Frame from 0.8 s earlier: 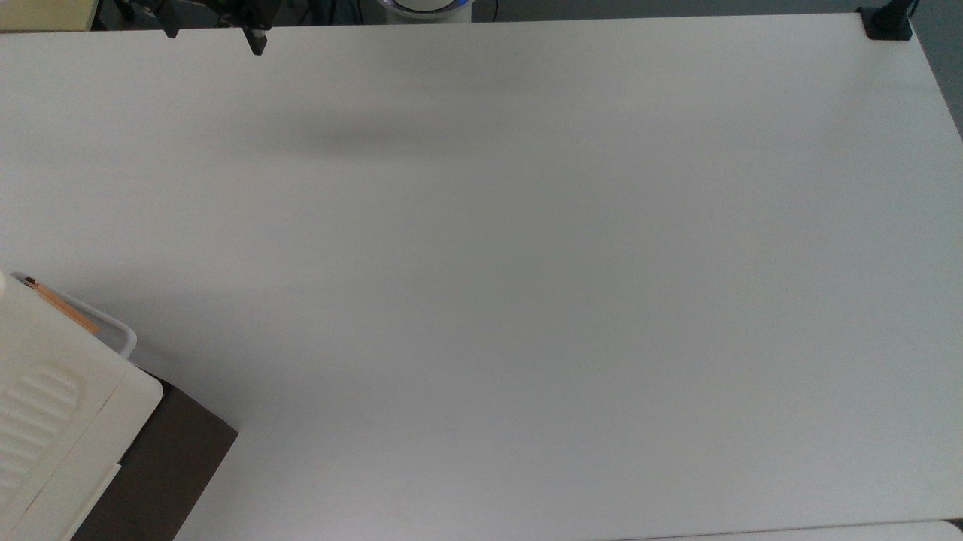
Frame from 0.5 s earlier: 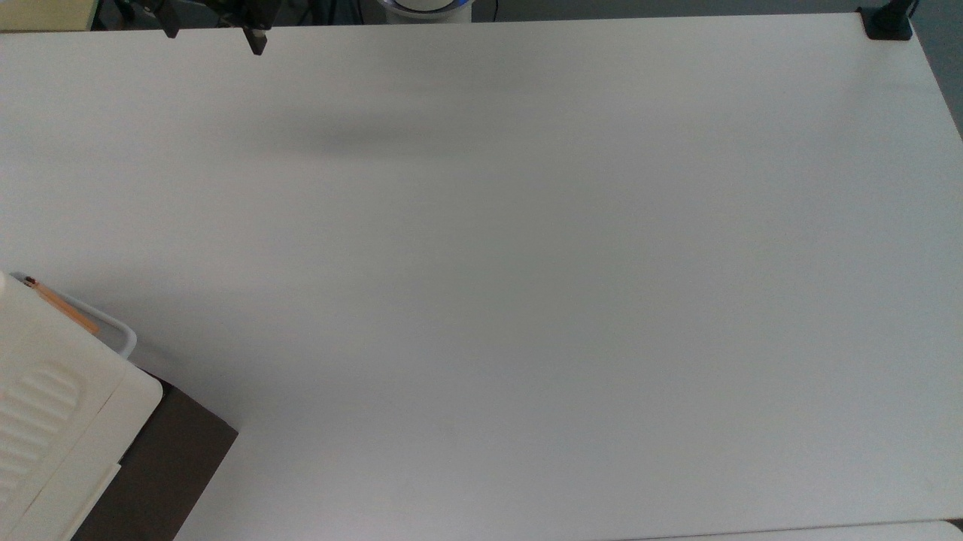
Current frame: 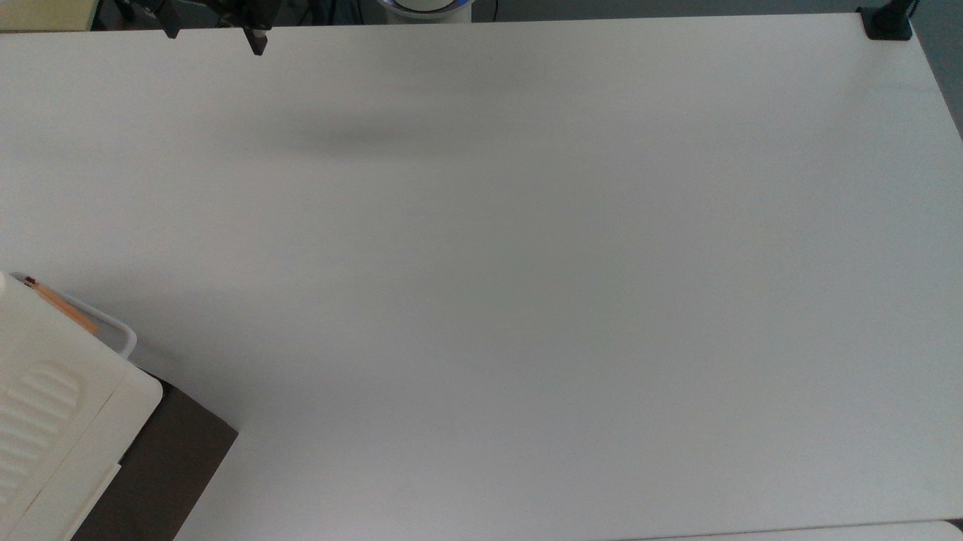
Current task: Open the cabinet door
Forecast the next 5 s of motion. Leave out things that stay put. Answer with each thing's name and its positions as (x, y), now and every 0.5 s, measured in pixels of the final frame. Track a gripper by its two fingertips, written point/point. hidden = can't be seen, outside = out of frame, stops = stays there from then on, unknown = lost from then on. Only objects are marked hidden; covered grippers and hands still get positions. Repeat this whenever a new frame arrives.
cream cabinet door with copper handle: (33, 298) (33, 298) (33, 298) (33, 298) (33, 298) (33, 298) (32, 299) (39, 280) (51, 216) (56, 173) (56, 154)
gripper: (183, 40)/(261, 55) (156, 87)/(237, 103) (114, 182)/(193, 202) (62, 205)/(148, 228) (43, 275)/(123, 300) (49, 315)/(93, 331) (63, 322)/(77, 327) (78, 307)/(92, 311) (148, 203)/(176, 209) (199, 119)/(274, 125) (200, 52)/(278, 65)

